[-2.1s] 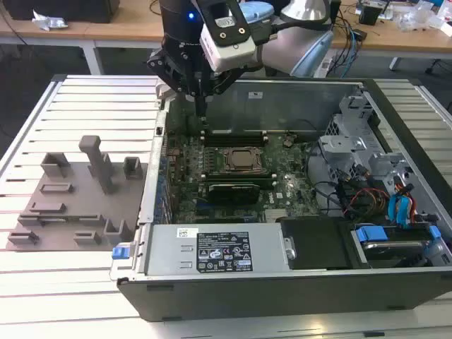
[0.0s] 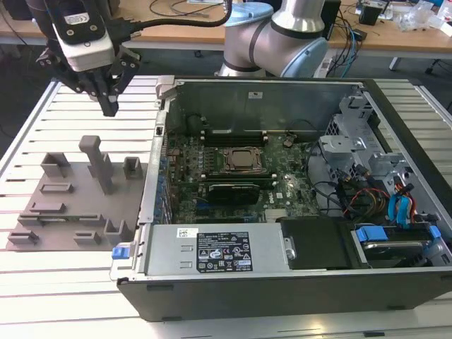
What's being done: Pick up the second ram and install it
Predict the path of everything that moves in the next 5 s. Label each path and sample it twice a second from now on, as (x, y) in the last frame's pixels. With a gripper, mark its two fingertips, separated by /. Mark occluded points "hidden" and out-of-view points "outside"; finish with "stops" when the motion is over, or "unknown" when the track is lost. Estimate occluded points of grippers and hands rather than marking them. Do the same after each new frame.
gripper: (114, 113)/(113, 113) (105, 113)/(105, 113) (93, 113)/(93, 113) (79, 114)/(79, 114) (66, 114)/(65, 114) (59, 114)/(58, 114) (52, 115)/(52, 115) (43, 115)/(43, 115) (37, 116)/(37, 116) (28, 117)/(28, 117) (19, 119)/(19, 119)

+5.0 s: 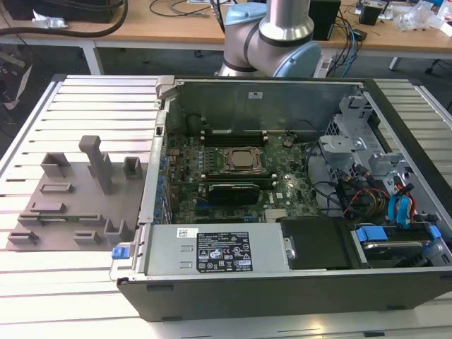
gripper: (19, 119)/(19, 119) (11, 123)/(11, 123) (2, 129)/(2, 129) (7, 138)/(7, 138) (18, 143)/(18, 143) (21, 148)/(21, 148) (19, 158)/(18, 158) (17, 167)/(17, 167) (15, 172)/(15, 172) (25, 173)/(25, 173) (30, 171)/(30, 171)

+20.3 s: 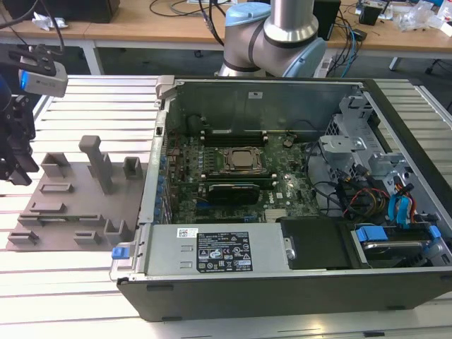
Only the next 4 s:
gripper: (35, 170)/(29, 181) (37, 173)/(31, 184) (39, 175)/(33, 186) (41, 178)/(35, 189) (42, 180)/(37, 191) (44, 182)/(38, 193) (46, 185)/(40, 196) (48, 188)/(42, 198) (49, 190)/(44, 200)

